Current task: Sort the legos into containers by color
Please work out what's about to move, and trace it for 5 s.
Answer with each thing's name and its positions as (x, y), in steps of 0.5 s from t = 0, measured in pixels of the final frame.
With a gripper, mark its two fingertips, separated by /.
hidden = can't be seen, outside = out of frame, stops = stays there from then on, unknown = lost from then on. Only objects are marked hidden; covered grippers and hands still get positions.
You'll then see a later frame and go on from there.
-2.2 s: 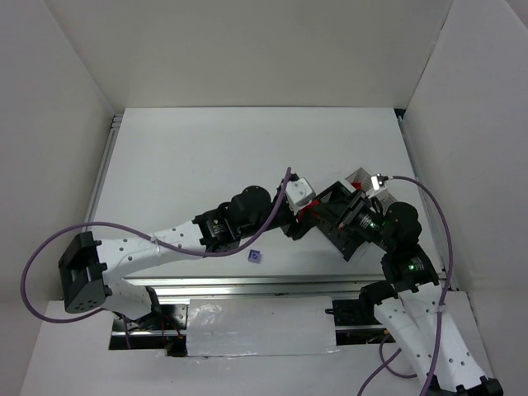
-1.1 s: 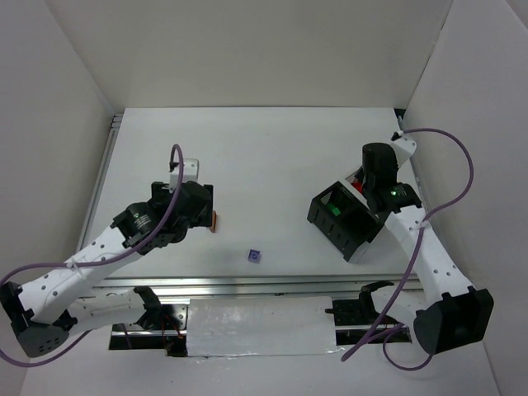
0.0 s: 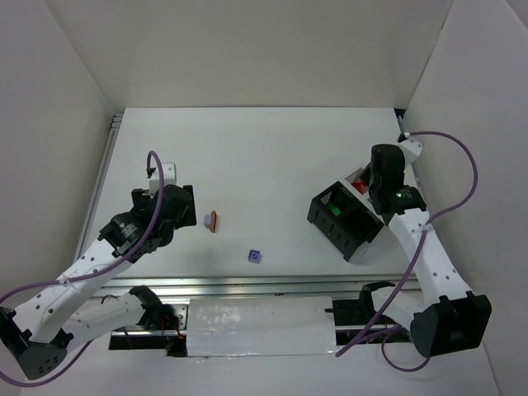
red lego brick: (357, 186) (354, 182) (345, 178) (346, 179) (352, 183) (359, 186) stops
robot's left gripper: (154, 211)/(187, 208) (154, 211)/(187, 208) (154, 210)/(187, 208) (154, 210)/(187, 208) (153, 210)/(187, 207) (153, 210)/(187, 207) (135, 211)/(167, 202) (139, 210)/(171, 201) stops
robot's right gripper: (370, 168)/(378, 173) (352, 167)/(359, 170) (348, 167)/(355, 170) (355, 167)/(362, 171) (367, 168)/(374, 172) (358, 163)/(380, 176) (269, 201)/(297, 200) (247, 259)/(273, 253) (247, 257)/(268, 254) (260, 241)/(272, 241) (349, 204)/(359, 210)

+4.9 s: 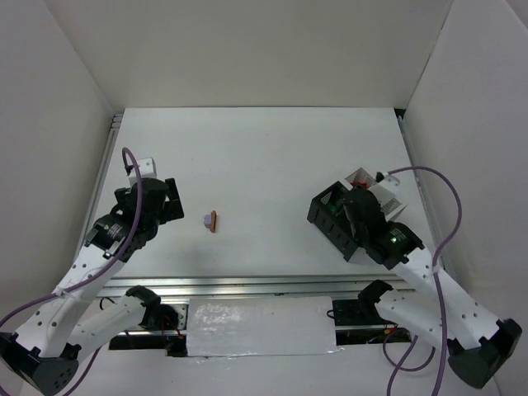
orange flat lego: (214, 221) (214, 221) (214, 221) (214, 221) (214, 221) (214, 221) hidden (262, 229) (263, 229) (259, 231) (256, 241)
lavender rounded lego: (208, 221) (208, 221) (208, 221) (208, 221) hidden hidden hidden (258, 233) hidden (255, 238) (252, 244)
robot's left gripper: (143, 210)/(175, 202) (143, 209)/(175, 202) (143, 209)/(175, 202) (132, 211)/(164, 201) (127, 212)/(160, 200) (130, 211)/(162, 200) (165, 208)/(194, 201) (247, 227)/(263, 228) (263, 232)/(269, 232) (258, 229)/(264, 233) (259, 238)/(259, 247)
robot's right gripper: (339, 201)/(349, 207) (350, 211)/(360, 218) (345, 208)/(365, 221) (265, 202)/(295, 204) (207, 220)/(232, 214) (205, 224)/(220, 220) (238, 238)/(248, 233) (254, 239)/(262, 232) (255, 238)/(263, 231) (262, 244)/(276, 226) (263, 269)/(261, 250)

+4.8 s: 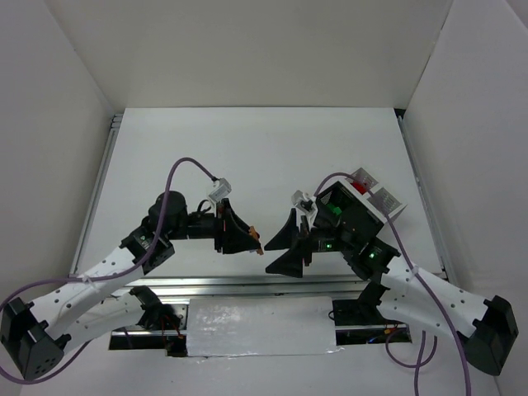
orange flat lego: (256, 240) (258, 243) (261, 243) (332, 203) (380, 176) hidden hidden hidden hidden hidden hidden
robot's left gripper: (258, 236)/(260, 244) (262, 243)/(262, 252) (263, 241)/(263, 251) (255, 236)/(259, 244) (246, 233)/(253, 238) (246, 233)/(254, 238) (247, 233)/(255, 238) (265, 222)/(272, 228) (332, 198)/(341, 205) (362, 203)/(370, 211) (353, 205)/(371, 221)
robot's right gripper: (265, 267)/(264, 247) (260, 269)/(258, 251) (263, 256)/(263, 246) (293, 208)/(300, 204) (384, 189)/(390, 198) (377, 197)/(384, 205) (372, 193)/(386, 211) (366, 179)/(386, 199) (381, 183)/(402, 199) (377, 193)/(399, 207) (376, 194)/(399, 208)

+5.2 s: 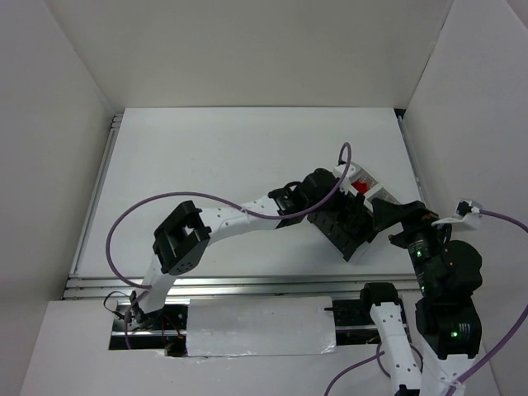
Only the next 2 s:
robot's left gripper: (343, 203)/(364, 219) (214, 155)/(250, 152) (62, 200)/(98, 178) (42, 223)/(80, 200) (48, 221)/(87, 200)
robot's right gripper: (376, 195)/(400, 207) (393, 205)/(425, 209) (471, 248)/(499, 247) (454, 254)/(482, 254) (453, 254)/(481, 256)

